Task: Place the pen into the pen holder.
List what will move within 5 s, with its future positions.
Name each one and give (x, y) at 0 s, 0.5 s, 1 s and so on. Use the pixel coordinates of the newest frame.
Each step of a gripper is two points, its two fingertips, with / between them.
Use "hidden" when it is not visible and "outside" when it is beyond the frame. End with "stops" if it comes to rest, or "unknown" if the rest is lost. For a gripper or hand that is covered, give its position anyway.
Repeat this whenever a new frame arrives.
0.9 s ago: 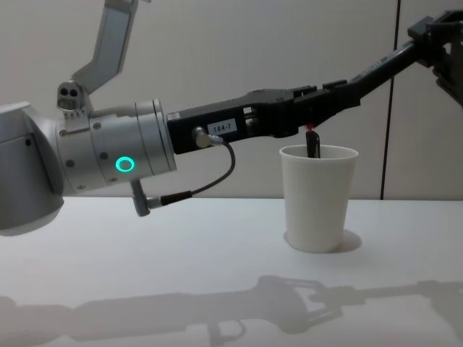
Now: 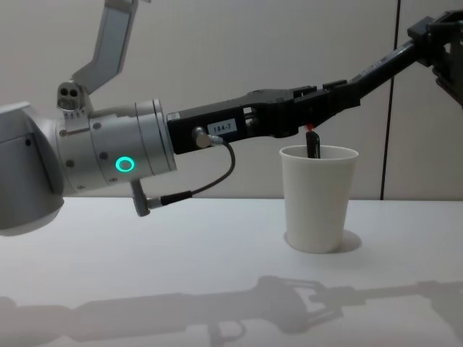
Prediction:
black marker with red ends: (383, 72) (383, 72) (383, 72) (390, 72) (418, 72) (422, 61) (405, 51) (394, 53) (379, 61) (356, 80) (344, 100)
left gripper: (356, 95)/(344, 89) (365, 96)/(341, 88) (373, 97)/(334, 88) stops
right gripper: (429, 35)/(415, 32) (429, 36)/(415, 32) (430, 36)/(415, 33) (436, 36)/(424, 33) (459, 34)/(456, 31) (462, 21)/(462, 17) (452, 8)/(447, 4) (424, 9)/(425, 7) (390, 20)/(397, 20) (359, 44)/(368, 44) (343, 65)/(353, 66)

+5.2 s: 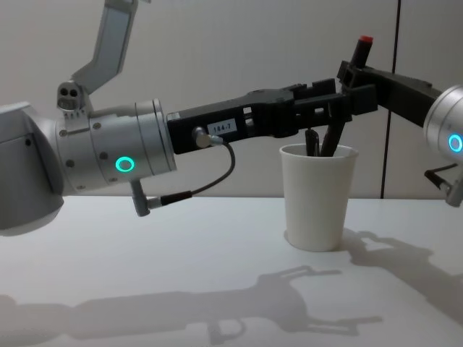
black marker with red ends: (343, 106) (347, 145) (339, 160) (324, 175) (318, 181) stops
left gripper: (374, 98)/(332, 88) (374, 98)/(332, 88) (374, 98)/(332, 88) (374, 98)/(332, 88) (369, 107)/(326, 97) (358, 125)/(311, 112) (333, 148)/(281, 132) (301, 161)/(245, 142) (263, 167)/(205, 146) (223, 166)/(161, 143) (209, 164)/(146, 141)
right gripper: (341, 71)/(352, 72) (333, 74)/(358, 79) (320, 74)/(362, 82) (349, 46)/(384, 57) (369, 55)/(405, 66) (382, 96)/(429, 103) (396, 154)/(462, 149) (398, 163)/(462, 160) stops

